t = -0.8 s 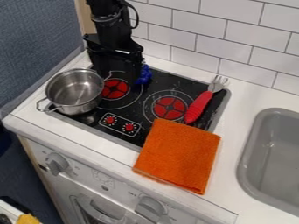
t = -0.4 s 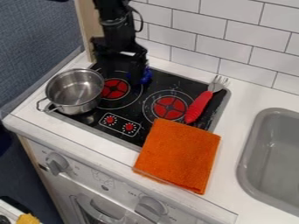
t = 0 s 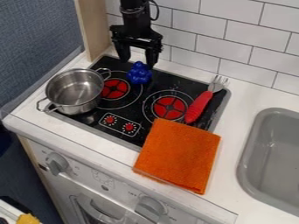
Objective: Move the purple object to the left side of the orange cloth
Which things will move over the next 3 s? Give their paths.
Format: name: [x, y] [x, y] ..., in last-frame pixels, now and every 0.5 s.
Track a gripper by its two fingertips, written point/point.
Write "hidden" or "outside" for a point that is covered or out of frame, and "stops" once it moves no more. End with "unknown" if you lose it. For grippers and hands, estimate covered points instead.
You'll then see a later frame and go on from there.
blue toy grape cluster: [139, 73] [142, 75] [143, 76] [152, 55] [148, 84] [156, 109] [164, 134]
black robot gripper: [124, 61]/[150, 68] [128, 72]/[154, 78] [132, 78]/[154, 84] [141, 56]/[164, 62] [141, 79]/[161, 95] [149, 101]/[169, 120] [157, 123]/[176, 146]

